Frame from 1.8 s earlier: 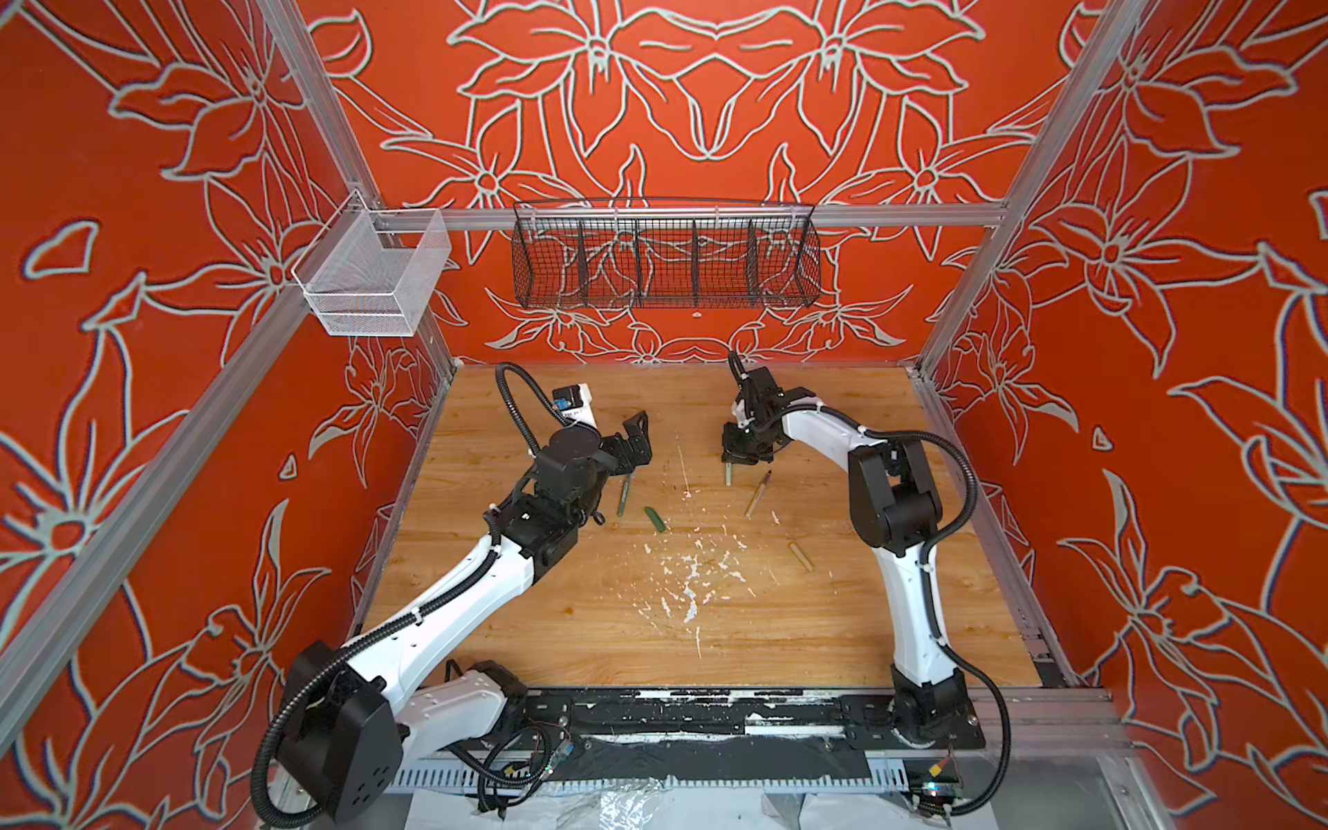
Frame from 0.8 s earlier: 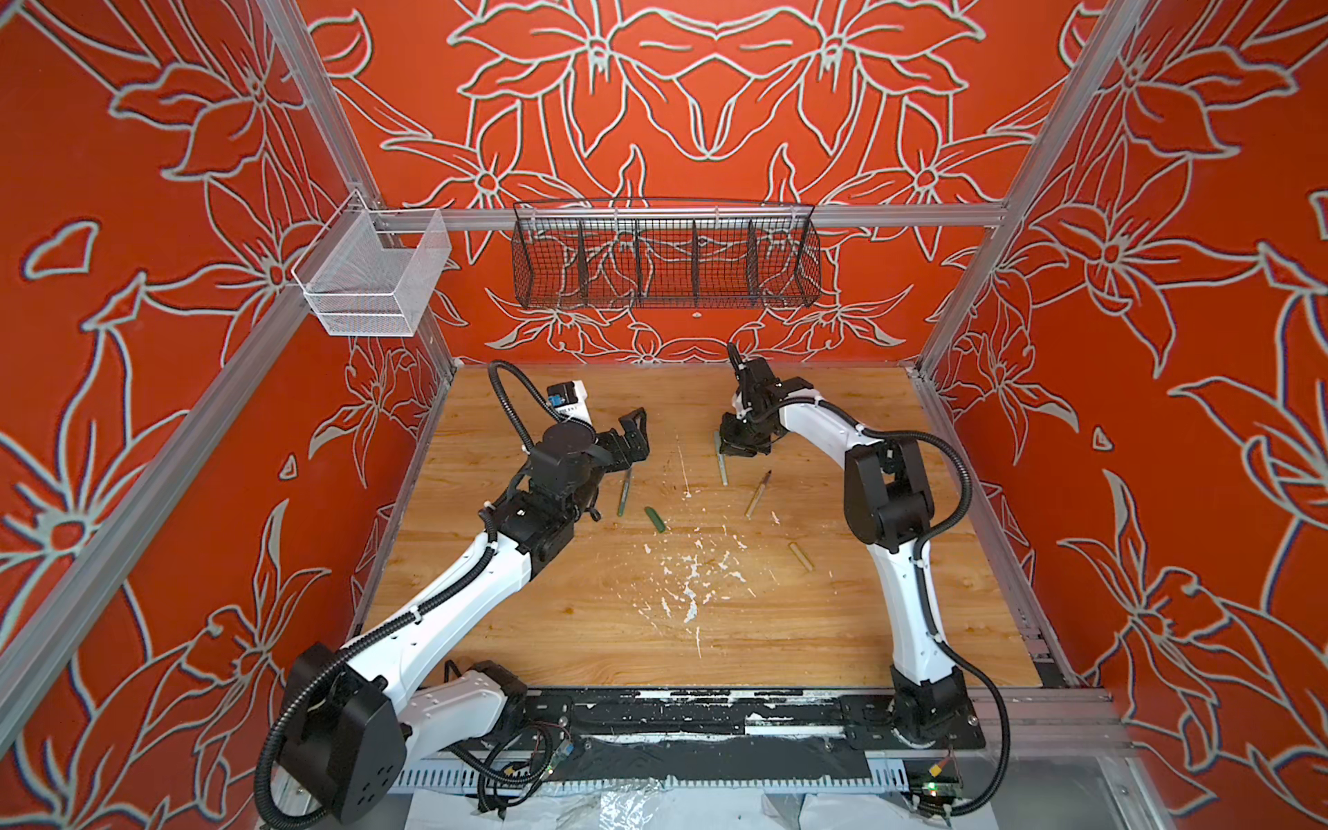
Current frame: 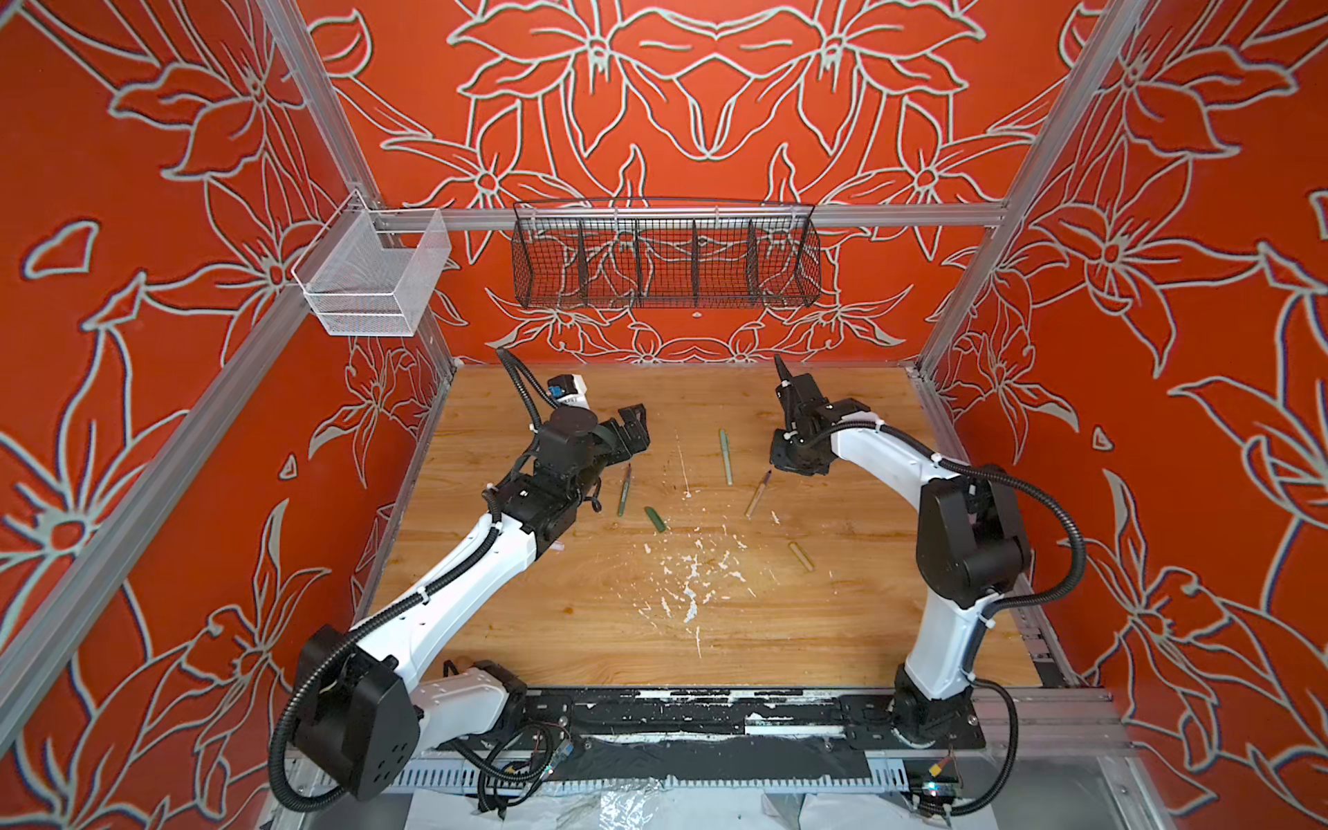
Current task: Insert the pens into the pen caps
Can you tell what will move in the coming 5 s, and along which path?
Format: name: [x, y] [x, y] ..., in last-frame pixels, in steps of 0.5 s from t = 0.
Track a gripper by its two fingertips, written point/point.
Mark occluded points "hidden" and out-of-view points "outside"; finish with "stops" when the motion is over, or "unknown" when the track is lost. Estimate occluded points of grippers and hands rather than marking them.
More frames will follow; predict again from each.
tan pen: [757, 492] [757, 492] [757, 494] [757, 494] [757, 494] [761, 486] [768, 445] [743, 427] [730, 427] [721, 424] [716, 423]
left gripper: [641, 405]/[647, 442] [685, 421]/[678, 452] [690, 425]/[680, 456] [691, 425]/[681, 456] [691, 425]/[681, 456] [693, 425]/[681, 456] [720, 440]/[714, 460] stops
right gripper: [772, 463]/[789, 469] [757, 477]/[776, 483] [750, 482]/[769, 489] [751, 485]/[764, 490] [751, 486]/[764, 490] [754, 479]/[767, 483] [765, 441]/[768, 452] [740, 422]/[741, 432] [726, 421]/[728, 431] [717, 419]/[719, 430] [711, 421]/[713, 431]

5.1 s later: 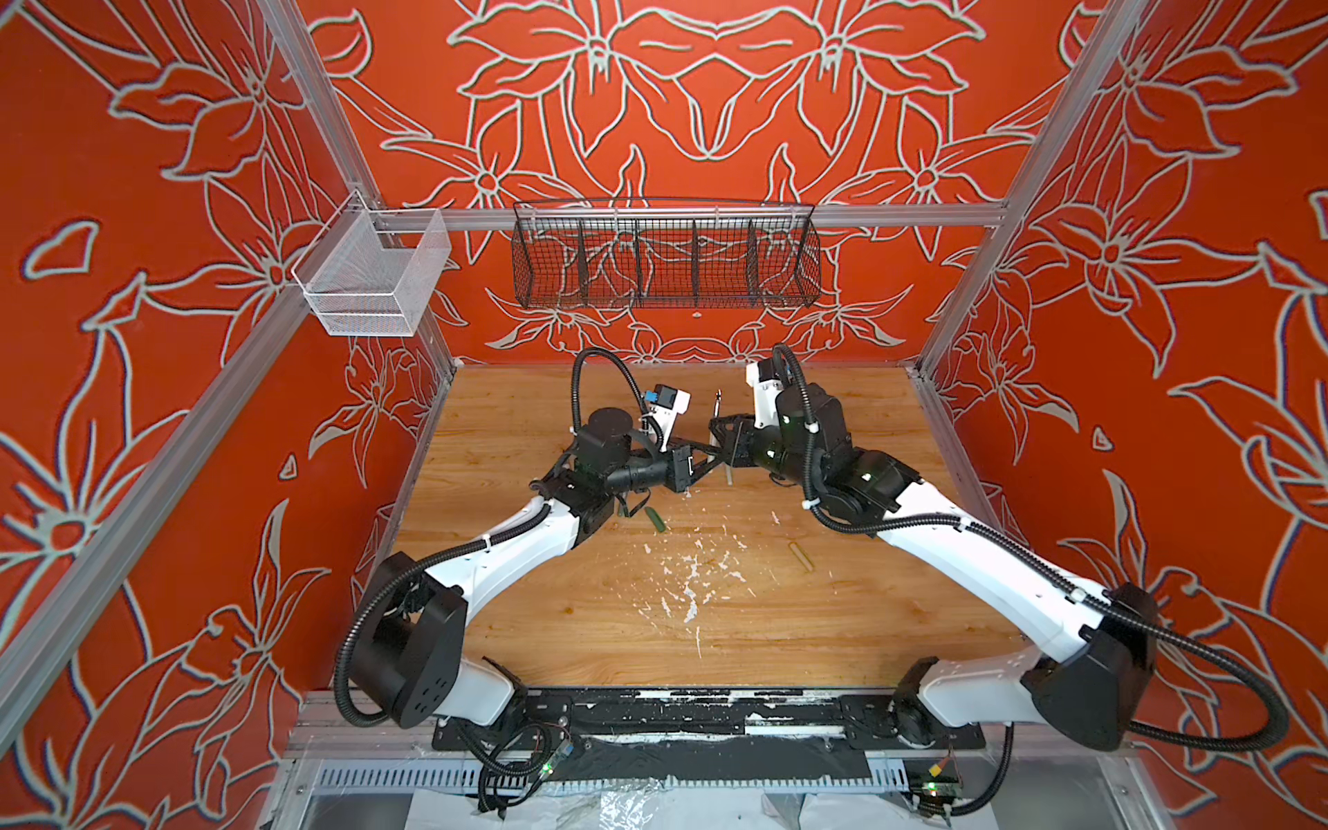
tan pen: [716, 423] [703, 419] [707, 424] [711, 428] [712, 430] [712, 431] [724, 442] [733, 452] stops
left gripper: [722, 450]/[720, 459] [714, 440]/[714, 448] [717, 444]/[717, 452] [721, 447]/[721, 456] [722, 449]/[722, 457] [722, 450]/[722, 458] [733, 462]/[733, 471] [741, 473]/[741, 481] stops
right gripper: [710, 421]/[712, 432] [768, 415]/[789, 459] [785, 477]/[799, 510] [803, 540]/[809, 561] [805, 544]/[809, 562] [802, 527]/[806, 544] [810, 531]/[814, 549] [805, 531]/[807, 548] [799, 533]/[799, 550] [795, 535]/[797, 552] [788, 530]/[790, 545]

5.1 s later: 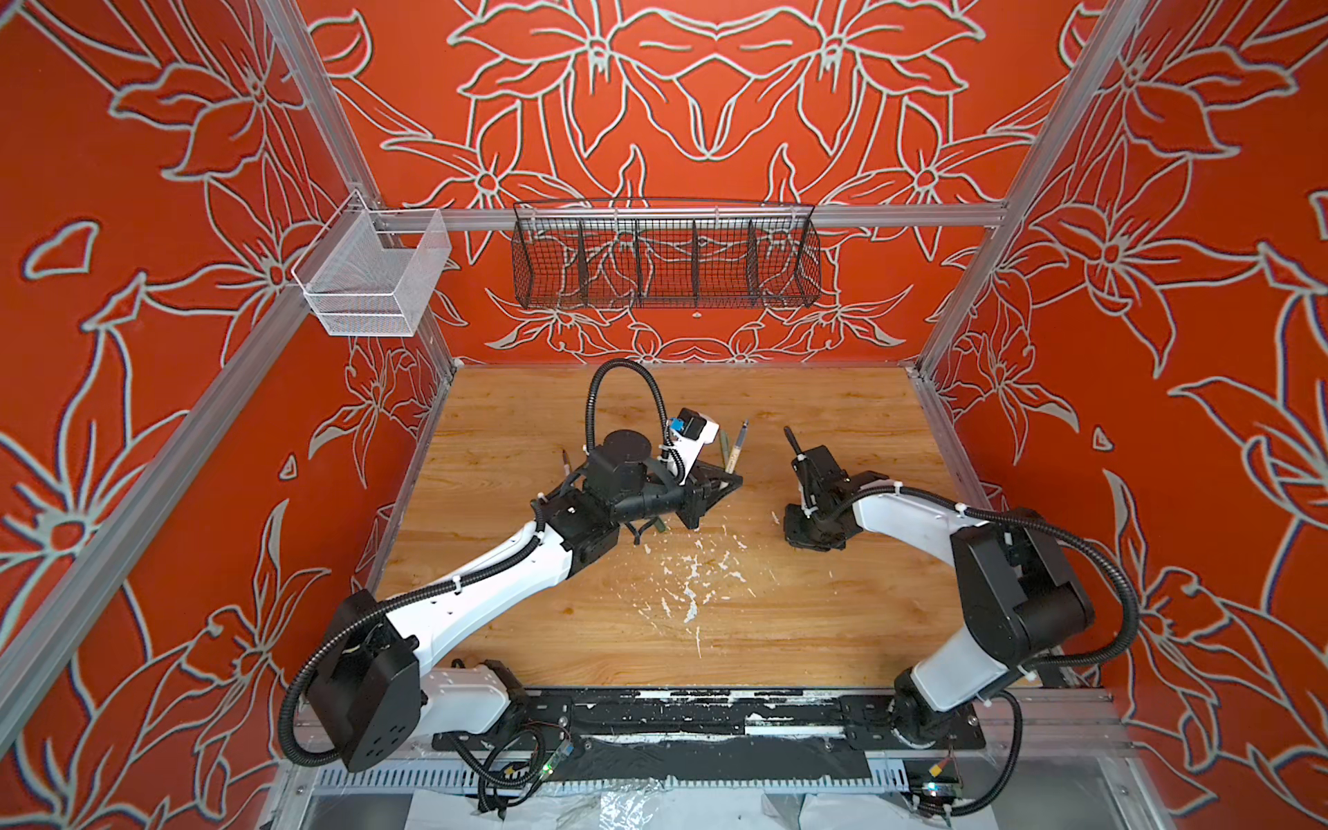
tan pen cap: hidden hidden hidden hidden hidden hidden [796, 423] [772, 380] [751, 386] [744, 391] [742, 395]
right gripper: [786, 529]/[789, 544] [785, 529]/[789, 544] [786, 530]/[791, 544] [786, 531]/[790, 543] [785, 528]/[789, 538] [791, 493]/[795, 503] [786, 430]/[790, 439] [759, 386]/[764, 396] [740, 393]/[742, 403] [734, 397]/[734, 408] [731, 402]/[731, 412]

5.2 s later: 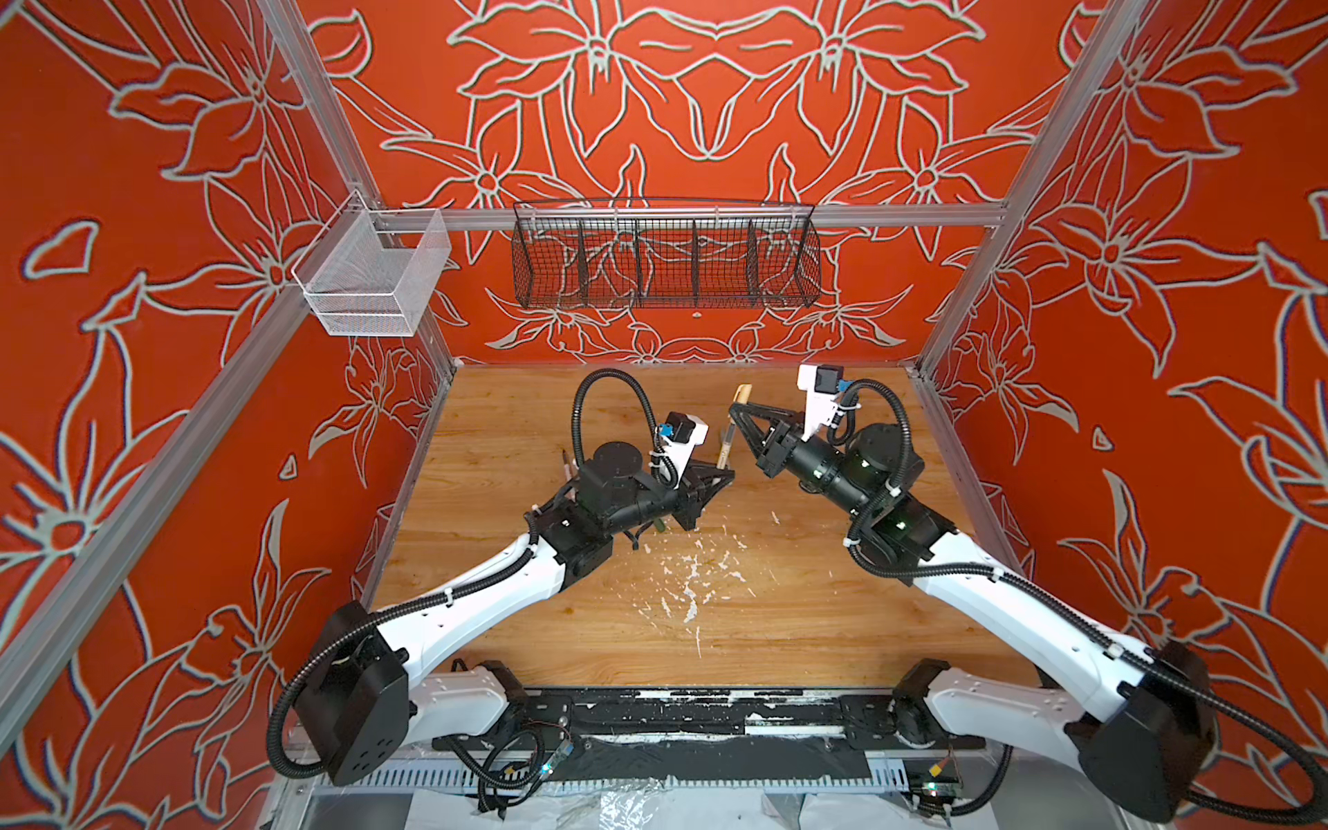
tan pen: [724, 450] [724, 451] [723, 452] [719, 449] [714, 447] [712, 444] [710, 445] [706, 446] [699, 454] [691, 465] [685, 474]
tan pen cap: [741, 398] [737, 406] [733, 415] [728, 418] [725, 417] [721, 418] [718, 420] [715, 423] [707, 430] [698, 441] [691, 451]
left gripper: [733, 471]/[733, 479] [734, 472]/[734, 480] [734, 472]/[734, 480] [728, 467]/[728, 475] [722, 463]/[722, 471] [718, 461]/[718, 469] [716, 462]/[716, 471] [712, 466]/[712, 474] [707, 474]/[707, 482] [700, 483]/[700, 492] [693, 492]/[693, 500]
right gripper: [730, 405]/[730, 415] [728, 413]/[728, 423] [725, 423]/[725, 434] [724, 432]/[725, 445] [726, 421]/[727, 436] [722, 405]/[722, 416] [714, 405]/[714, 416] [710, 406]/[710, 417] [703, 413]/[703, 424] [695, 424]/[695, 435] [688, 434]/[688, 444]

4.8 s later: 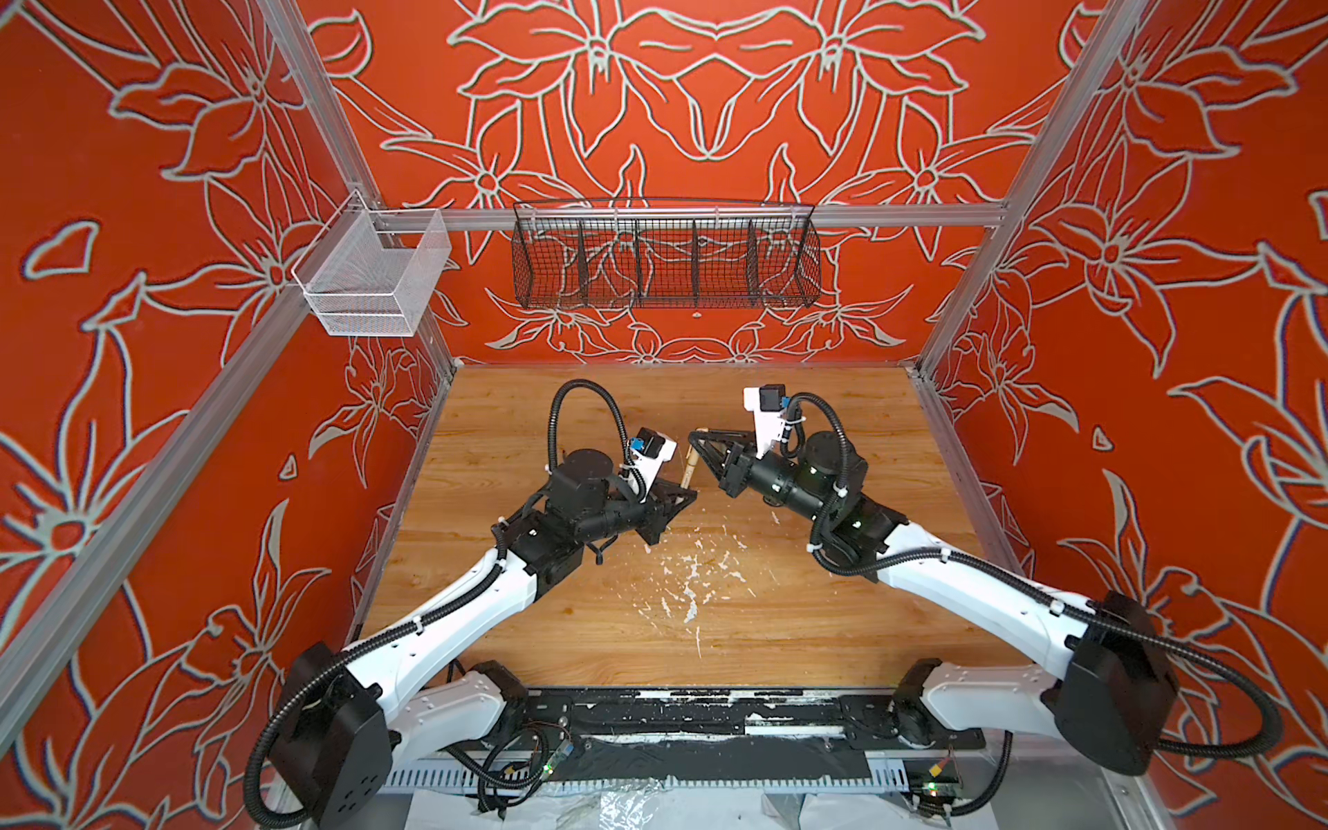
tan pen: [687, 471] [683, 477] [678, 481] [669, 458] [660, 435] [657, 425] [676, 442] [682, 448] [683, 448] [674, 440] [707, 416]
tan pen cap: [693, 448] [687, 454] [681, 461] [668, 430] [656, 398] [653, 386] [675, 401] [684, 406] [685, 407] [683, 400] [719, 375]
left gripper: [695, 490]/[695, 498] [691, 496]/[691, 504] [687, 496]/[687, 504] [678, 460]/[678, 469] [670, 425]/[670, 433] [668, 411]/[668, 419] [686, 429]/[686, 437] [693, 435]/[693, 444] [693, 434]/[693, 444] [683, 422]/[691, 446] [682, 409]/[676, 446]
right gripper: [691, 432]/[691, 442] [683, 438]/[683, 448] [678, 444]/[678, 454] [685, 439]/[679, 451] [691, 434]/[680, 448] [713, 427]/[696, 445] [705, 404]/[685, 422] [691, 408]/[674, 424] [679, 416]/[674, 427] [673, 412]/[673, 422] [709, 384]/[709, 395]

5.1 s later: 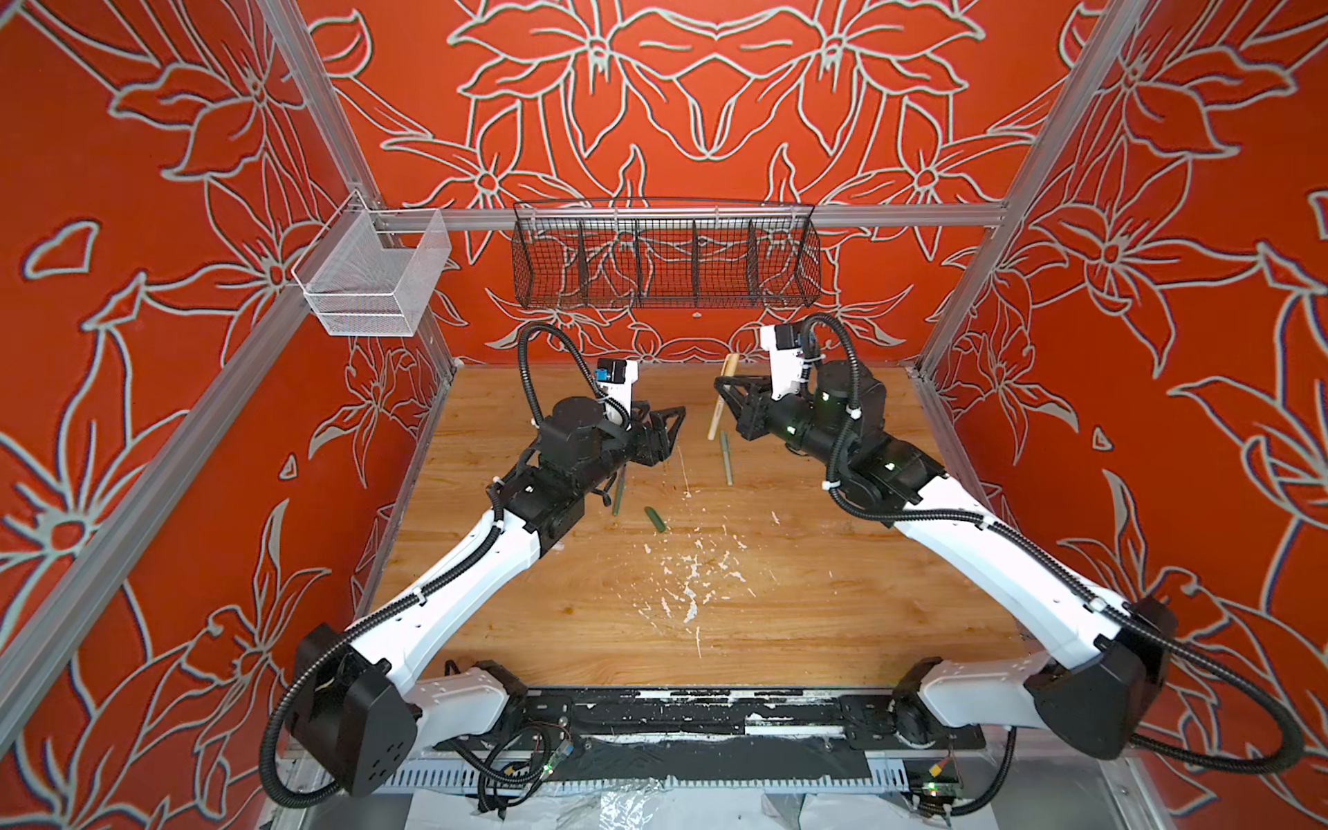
tan pen: [716, 411] [730, 431] [745, 451] [751, 463] [746, 463] [740, 462] stops
tan pen cap: [728, 369] [738, 397] [747, 425] [751, 442] [745, 442] [737, 442] stops
left gripper: [683, 407]/[672, 446] [669, 408]/[662, 446] [656, 410]/[651, 446] [645, 410]/[644, 446] [640, 409]/[640, 445] [628, 411]/[631, 445] [574, 398]/[585, 432] [514, 412]/[526, 441] [491, 432]/[503, 457] stops
right gripper: [718, 378]/[718, 388] [729, 404]/[733, 411] [740, 430]/[748, 434] [747, 444]/[758, 447] [747, 439]/[760, 442] [744, 435]/[753, 444] [655, 483]/[668, 498] [573, 528]/[594, 541] [550, 545]/[574, 557] [547, 554]/[570, 569] [546, 558]/[569, 575]

